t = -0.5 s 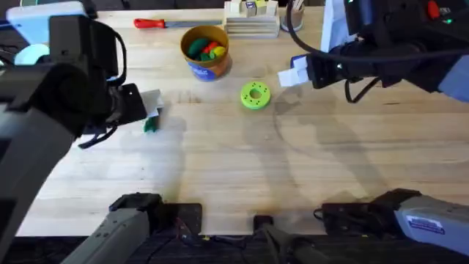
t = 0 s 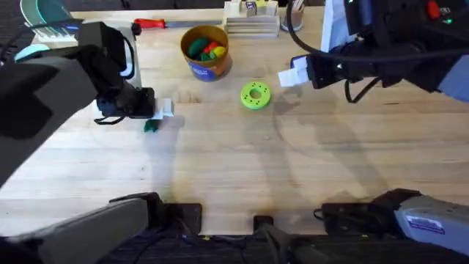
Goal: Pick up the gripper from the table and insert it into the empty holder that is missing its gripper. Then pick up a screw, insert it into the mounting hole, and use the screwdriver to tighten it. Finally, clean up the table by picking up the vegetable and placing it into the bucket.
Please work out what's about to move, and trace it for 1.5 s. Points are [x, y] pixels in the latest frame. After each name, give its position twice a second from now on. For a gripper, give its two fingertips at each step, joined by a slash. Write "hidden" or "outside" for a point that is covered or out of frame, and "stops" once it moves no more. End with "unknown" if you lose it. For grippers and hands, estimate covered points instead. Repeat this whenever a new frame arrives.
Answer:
toy carrot with green leaves: [153, 118] [149, 120] [163, 23] [198, 22]
left gripper: [173, 109]/[163, 116] [162, 112]/[151, 120] [169, 29]/[158, 28] [205, 31]/[194, 29]

